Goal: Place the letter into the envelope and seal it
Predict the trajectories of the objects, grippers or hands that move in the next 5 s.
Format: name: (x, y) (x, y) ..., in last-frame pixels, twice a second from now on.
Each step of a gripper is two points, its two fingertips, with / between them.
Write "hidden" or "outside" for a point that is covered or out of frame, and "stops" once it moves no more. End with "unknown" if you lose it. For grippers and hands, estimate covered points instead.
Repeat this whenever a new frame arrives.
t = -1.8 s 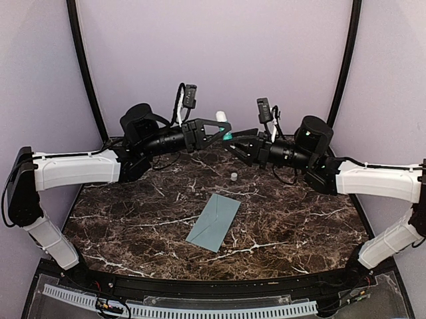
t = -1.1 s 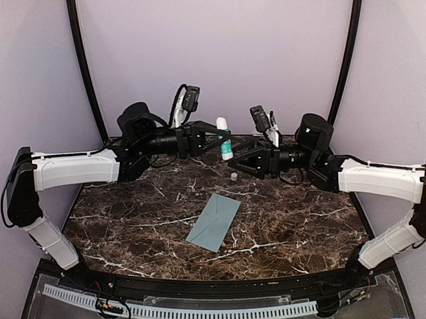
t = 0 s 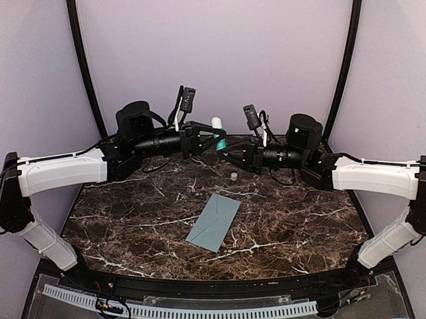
green and white glue stick: (219, 136) (207, 136) (201, 138) (195, 140) (190, 143) (190, 144) (191, 146) (194, 143) (202, 140) (210, 138) (206, 136)
robot's left gripper: (221, 131)/(224, 133) (208, 131)/(213, 132) (207, 136)/(212, 136) (200, 134)/(201, 135) (196, 138)/(193, 141) (198, 141)/(195, 144) (198, 141)/(195, 144) (197, 138)/(197, 140) (208, 136)/(212, 138) (212, 135)/(216, 135) (205, 132)/(209, 132)
robot's right gripper: (218, 153)/(219, 151) (202, 148)/(207, 147) (203, 153)/(216, 149) (230, 145)/(237, 141) (206, 160)/(205, 153) (188, 169)/(187, 164) (188, 166)/(187, 163) (191, 162)/(191, 159) (202, 156)/(206, 154) (209, 152)/(215, 151) (227, 134)/(243, 131)

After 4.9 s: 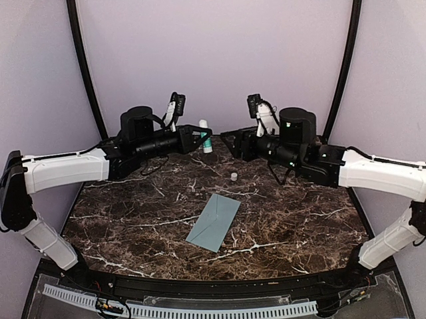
robot's left gripper: (207, 132)/(211, 132) (209, 130)/(209, 132) (214, 137)/(211, 140) (214, 138)/(211, 141) (215, 138)/(212, 141) (214, 136)/(213, 139) (210, 132)/(213, 134) (207, 136)/(212, 137) (210, 129)/(213, 130) stops
robot's right gripper: (222, 135)/(239, 132) (230, 144)/(233, 138) (211, 158)/(208, 153) (206, 161)/(203, 157) (205, 161)/(203, 158) (205, 156)/(204, 153) (201, 148)/(205, 146) (202, 150)/(208, 148) (217, 139)/(230, 134) (222, 155)/(221, 147) (209, 159)/(206, 152)

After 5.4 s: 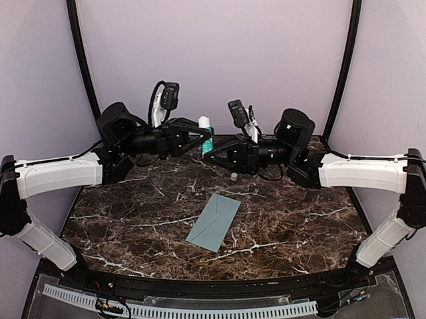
green and white glue stick: (206, 138) (207, 136) (207, 137) (205, 137) (206, 137) (208, 139) (209, 142) (210, 142) (210, 137) (207, 130) (204, 129)
robot's left gripper: (212, 131)/(210, 133) (211, 129)/(212, 132) (209, 130)/(213, 131) (207, 134)/(212, 134) (204, 126)/(208, 126) (210, 125)/(209, 128) (216, 135)/(214, 138) (216, 135)/(214, 138) (215, 130)/(215, 133) (211, 122)/(215, 124) (205, 126)/(210, 127)
robot's right gripper: (204, 158)/(202, 155) (204, 151)/(205, 149) (203, 147)/(208, 145) (202, 150)/(208, 148) (216, 140)/(229, 134) (221, 155)/(219, 146) (210, 160)/(206, 154) (208, 161)/(205, 157) (208, 154)/(207, 151) (204, 140)/(208, 138) (200, 143)/(206, 141)

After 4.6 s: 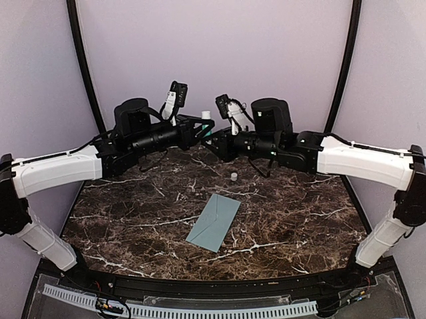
green and white glue stick: (206, 128) (202, 130) (205, 130) (205, 126) (206, 126) (206, 128) (203, 121) (206, 132) (210, 145) (214, 154) (216, 158)
robot's left gripper: (210, 123)/(214, 125) (205, 126)/(210, 127) (205, 120)/(209, 120) (209, 119)/(210, 120) (211, 120)/(210, 122) (211, 120)/(210, 122) (206, 116)/(209, 117) (205, 127)/(210, 127) (206, 134)/(210, 135) (220, 153)/(222, 156) (222, 156)/(224, 159)
robot's right gripper: (202, 140)/(207, 139) (200, 142)/(206, 141) (213, 130)/(227, 126) (218, 142)/(217, 137) (208, 145)/(206, 141) (204, 145)/(204, 143) (198, 136)/(202, 134) (197, 145)/(204, 143) (224, 134)/(244, 131) (220, 137)/(228, 135) (211, 142)/(217, 140)

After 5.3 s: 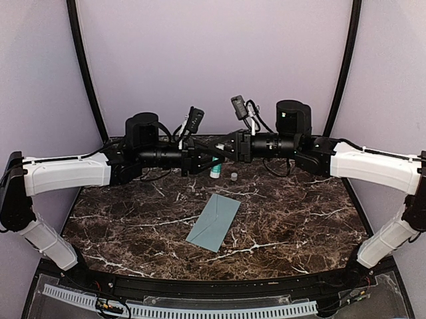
green and white glue stick: (217, 161) (218, 160) (217, 158) (209, 156) (167, 138) (164, 140) (164, 141) (164, 141) (171, 147) (189, 166) (195, 175)
small white cap: (234, 177) (234, 177) (234, 177) (234, 177) (234, 177) (234, 177) hidden hidden hidden (233, 145) (218, 158)
robot's left gripper: (222, 156)/(224, 159) (222, 154)/(225, 160) (220, 167)/(222, 171) (215, 166)/(216, 169) (170, 147)/(172, 149) (166, 149)/(169, 151) (166, 150)/(169, 152) (166, 150)/(168, 152) (169, 154)/(172, 156) (194, 182)/(194, 185) (197, 187)/(197, 190)
robot's right gripper: (209, 146)/(213, 144) (210, 144)/(213, 143) (211, 143)/(213, 142) (215, 135)/(225, 133) (229, 144)/(244, 144) (225, 166)/(239, 165) (230, 175)/(241, 173) (232, 177)/(239, 176) (234, 171)/(239, 170) (229, 150)/(232, 150) (216, 160)/(217, 161)

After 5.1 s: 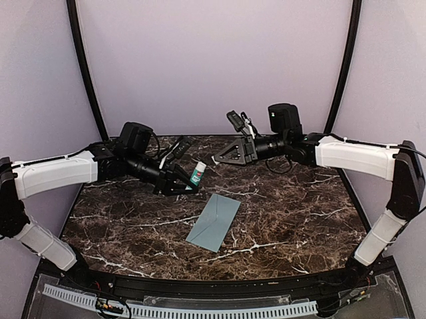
green and white glue stick: (196, 176) (197, 176) (197, 177) (197, 177) (197, 178) (198, 181) (198, 183) (198, 187) (198, 190) (198, 193) (197, 195)
small white cap: (216, 160) (211, 162) (208, 164) (207, 165) (206, 166) (205, 169) (205, 171) (204, 176) (204, 180) (204, 183) (203, 185)
robot's left gripper: (197, 187)/(197, 191) (198, 188)/(198, 191) (198, 188)/(198, 192) (198, 189)/(198, 192) (198, 190)/(198, 193) (199, 192)/(198, 195) (199, 195)/(199, 198) (198, 200)/(198, 203) stops
robot's right gripper: (215, 159)/(216, 160) (210, 159)/(211, 160) (208, 165)/(209, 166) (208, 165)/(208, 166) (205, 165)/(206, 166) (205, 169)/(206, 169) (204, 171)/(205, 172) (203, 179)/(204, 179) (202, 181)/(204, 180) (201, 183)/(202, 182) (199, 186)/(201, 185)

